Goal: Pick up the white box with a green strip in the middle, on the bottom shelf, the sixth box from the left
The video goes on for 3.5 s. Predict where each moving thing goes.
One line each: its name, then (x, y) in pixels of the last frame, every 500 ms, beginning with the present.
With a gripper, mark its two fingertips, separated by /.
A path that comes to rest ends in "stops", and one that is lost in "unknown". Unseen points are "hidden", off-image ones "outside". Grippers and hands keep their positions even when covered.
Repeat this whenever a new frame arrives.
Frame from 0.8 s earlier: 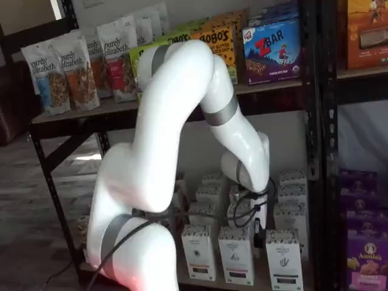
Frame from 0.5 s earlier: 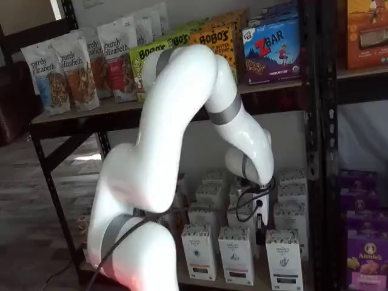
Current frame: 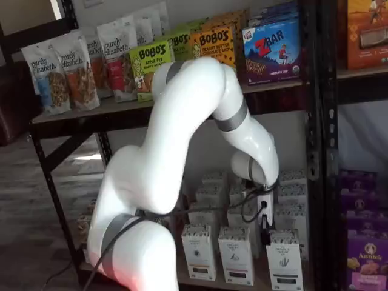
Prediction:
white box with green strip: (284, 261) (284, 261) (284, 261) (284, 261) (284, 261) (284, 261) (282, 268) (275, 274)
gripper: (266, 241)/(267, 221) (273, 242)/(273, 222) (275, 246)/(276, 227) (276, 252)/(277, 232) (276, 251)/(276, 235) (275, 250)/(275, 238) (273, 255)/(274, 242) (264, 264)/(265, 250)

